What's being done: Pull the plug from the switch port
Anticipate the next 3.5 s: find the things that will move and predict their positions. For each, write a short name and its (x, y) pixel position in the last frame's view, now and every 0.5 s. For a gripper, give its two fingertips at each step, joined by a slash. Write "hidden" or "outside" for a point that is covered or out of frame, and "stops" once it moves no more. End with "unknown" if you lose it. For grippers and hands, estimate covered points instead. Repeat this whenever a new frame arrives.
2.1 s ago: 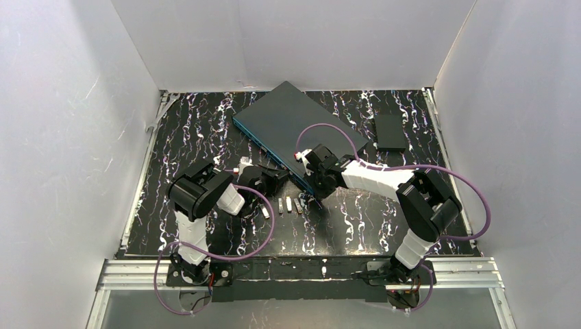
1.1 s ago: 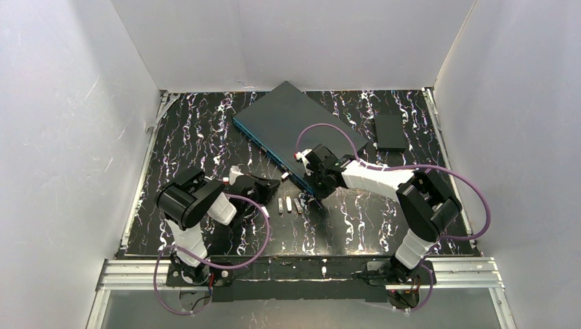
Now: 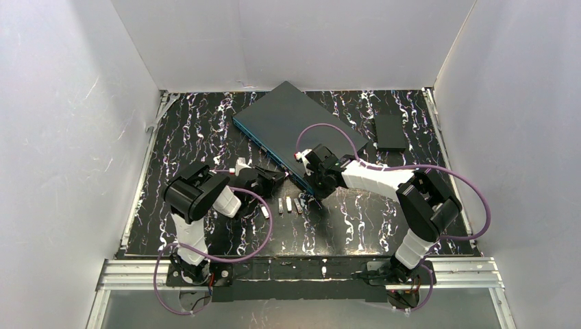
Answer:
small silver plug module: (287, 175) (281, 181) (277, 185) stops
robot's left gripper: (283, 176)/(284, 173) (276, 184)/(277, 182) (269, 191)/(271, 184) (254, 191)/(266, 175) (223, 165)/(247, 160) (201, 176)/(227, 175) (199, 170)/(223, 169) (201, 167)/(224, 166)
robot's right gripper: (317, 197)/(317, 197) (317, 197)/(317, 197) (317, 198)/(318, 197) (325, 195)/(340, 187) (357, 181)/(383, 178) (393, 179)/(419, 187) (391, 171)/(415, 178) (381, 162)/(405, 165)

